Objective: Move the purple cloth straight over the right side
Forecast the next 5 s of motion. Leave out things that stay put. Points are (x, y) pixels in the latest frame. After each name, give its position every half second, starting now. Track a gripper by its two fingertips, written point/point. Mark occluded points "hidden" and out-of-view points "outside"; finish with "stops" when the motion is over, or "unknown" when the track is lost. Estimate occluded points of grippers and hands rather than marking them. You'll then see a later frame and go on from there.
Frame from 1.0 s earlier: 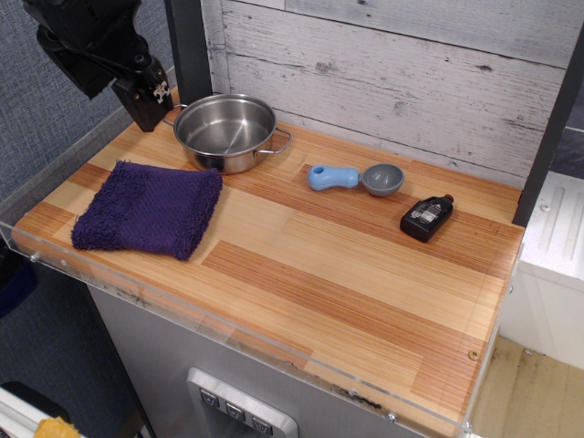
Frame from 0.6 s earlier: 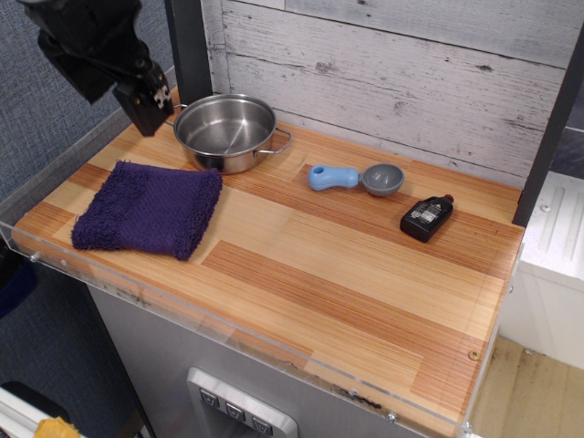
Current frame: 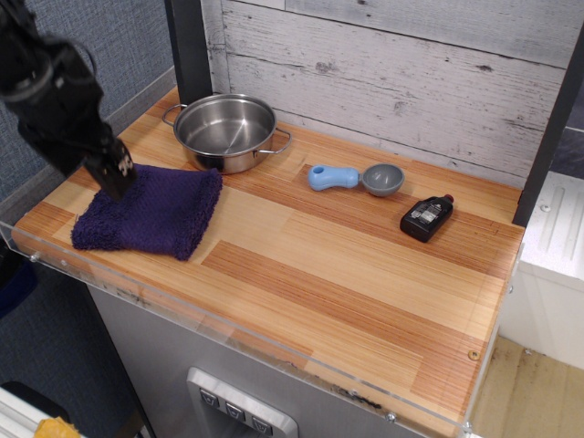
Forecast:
purple cloth: (149, 209) (149, 209) (150, 207) (155, 208) (175, 222) (245, 243) (337, 266) (389, 302) (391, 318) stops
black robot gripper: (67, 176)/(117, 199) (95, 196)/(143, 219) (111, 207)/(158, 229) (118, 208)/(165, 229) (137, 221)/(185, 244) (206, 235)/(256, 265) (297, 248)/(347, 287) (347, 278)/(398, 325) (345, 287)/(397, 335) (343, 242)/(401, 288) (331, 196)/(396, 240)

